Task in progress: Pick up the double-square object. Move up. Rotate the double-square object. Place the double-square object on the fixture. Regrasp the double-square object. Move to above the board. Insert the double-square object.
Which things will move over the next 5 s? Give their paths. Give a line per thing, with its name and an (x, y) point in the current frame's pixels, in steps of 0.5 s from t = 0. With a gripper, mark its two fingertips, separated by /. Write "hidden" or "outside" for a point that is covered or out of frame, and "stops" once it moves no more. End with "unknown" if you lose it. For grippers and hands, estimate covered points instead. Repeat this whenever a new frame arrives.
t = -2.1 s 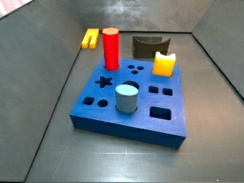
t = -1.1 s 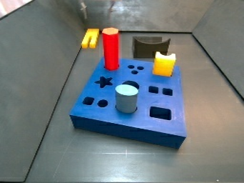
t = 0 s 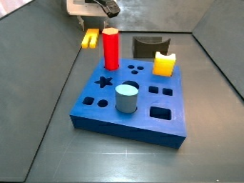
yellow two-pronged double-square block: (90, 38) (91, 38) (92, 38) (94, 38) (97, 39) (99, 39) (99, 39) (99, 34) (99, 31) (98, 37) (94, 37)
gripper: (104, 31)/(86, 31) (107, 32)/(89, 32) (105, 33)/(87, 33) (111, 37)/(93, 37) (108, 37)/(97, 37) (106, 37)/(98, 37) (106, 37)/(98, 36) (106, 29)/(98, 29) (107, 30)/(98, 29) (107, 35)/(98, 35) (107, 36)/(98, 34)

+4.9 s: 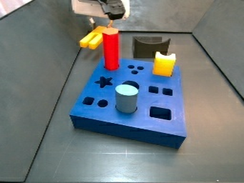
yellow two-pronged double-square block: (95, 37) (91, 36) (89, 35) (89, 33) (90, 31) (91, 30) (95, 29) (99, 28) (101, 28) (103, 31) (104, 39)
gripper: (107, 36)/(98, 34) (106, 36)/(99, 34) (105, 37)/(100, 33) (103, 37)/(102, 33) (102, 37)/(103, 33) (100, 37)/(105, 33) (99, 36)/(106, 34) (98, 36)/(107, 34) (98, 35)/(107, 35) (98, 38)/(107, 38) (93, 46)/(113, 46)

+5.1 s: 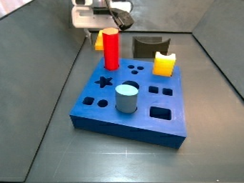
gripper: (93, 45)/(113, 45) (92, 33)/(113, 33) (90, 21)/(113, 20) (91, 26)/(111, 23) (93, 27)/(109, 22) (96, 28)/(106, 21) (99, 29)/(103, 20) (103, 29)/(99, 20) (107, 28)/(96, 21) (110, 27)/(93, 22) (112, 26)/(91, 23)

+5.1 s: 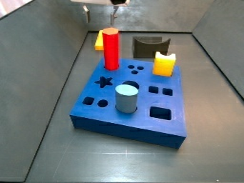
yellow two-pronged double-square block: (104, 40) (104, 40) (104, 40) (103, 39) (102, 33) (101, 27) (101, 15) (100, 5) (103, 1) (116, 3) (129, 6)
gripper: (112, 25)/(91, 23) (112, 26)/(90, 25) (112, 37)/(91, 36) (112, 46)/(92, 45) (107, 44)/(99, 44) (107, 33)/(98, 33) (107, 21)/(97, 21) (106, 6)/(95, 6) (111, 3)/(100, 4) (123, 8)/(112, 8) (135, 10)/(124, 11)

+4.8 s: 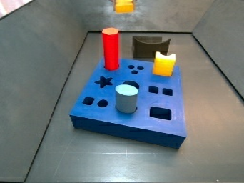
yellow two-pronged double-square block: (124, 5) (135, 6) (149, 4) (154, 7) (153, 11) (153, 16) (151, 33) (151, 42) stops
gripper: (131, 10)/(120, 10) (142, 11)/(130, 12) (156, 8)/(143, 9) (164, 9)/(151, 9) (163, 8)/(151, 7) (162, 14)/(150, 14) (159, 34)/(148, 34) (167, 37)/(142, 36) (172, 16)/(144, 16) outside outside

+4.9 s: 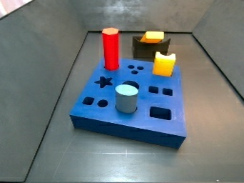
yellow two-pronged double-square block: (151, 42) (151, 42) (151, 42) (151, 42) (151, 42) (151, 42) (151, 42) (151, 42) (151, 42) (149, 40) (150, 23)
gripper: outside outside outside outside outside outside outside (171, 7)/(144, 6) (168, 27)/(143, 26) (160, 37)/(149, 37) (159, 23)/(147, 21)

